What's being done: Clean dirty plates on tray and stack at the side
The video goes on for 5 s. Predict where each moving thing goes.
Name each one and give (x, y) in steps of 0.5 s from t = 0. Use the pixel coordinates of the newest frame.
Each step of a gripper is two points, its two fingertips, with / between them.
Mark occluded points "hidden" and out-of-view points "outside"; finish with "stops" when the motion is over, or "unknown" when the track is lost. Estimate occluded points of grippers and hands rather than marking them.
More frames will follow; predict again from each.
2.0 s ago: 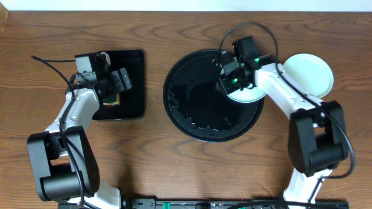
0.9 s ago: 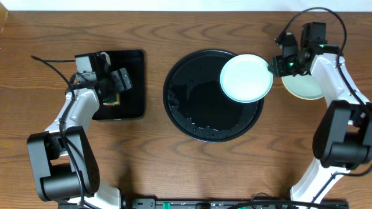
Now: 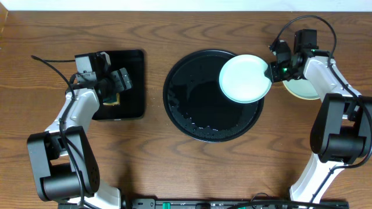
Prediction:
pale mint plate: (245, 79) (242, 67) (223, 64) (223, 71) (250, 66) (283, 65) (303, 73) (307, 75) stops
robot's right gripper: (266, 74)/(269, 73) (267, 58)/(267, 58) (245, 50)/(245, 50) (236, 62)/(236, 62) (253, 59)/(253, 59) (319, 67)/(319, 67) (333, 77)/(338, 80) (294, 70)/(316, 79) (247, 73)/(271, 75) (243, 74)/(267, 75) (250, 59)/(276, 59)

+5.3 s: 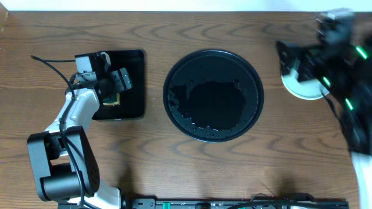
robot's left gripper: (107, 85)/(129, 77) (107, 85)/(129, 77) (107, 85)/(129, 77) (107, 85)/(129, 77) (107, 85)/(129, 77) (107, 85)/(129, 77) (98, 69)/(126, 64) (86, 110)/(122, 110) (96, 130)/(129, 132) (103, 108)/(135, 113) (102, 117)/(130, 114)
robot's right gripper: (279, 43)/(318, 36) (296, 121)/(348, 108) (276, 116)/(317, 107) (262, 123)/(294, 115) stops

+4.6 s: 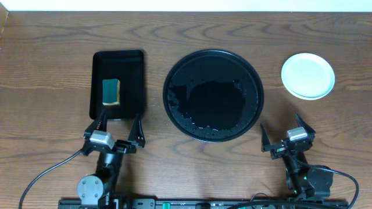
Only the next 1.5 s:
robot's left gripper: (106, 109)/(137, 114) (103, 121)/(130, 116) stops

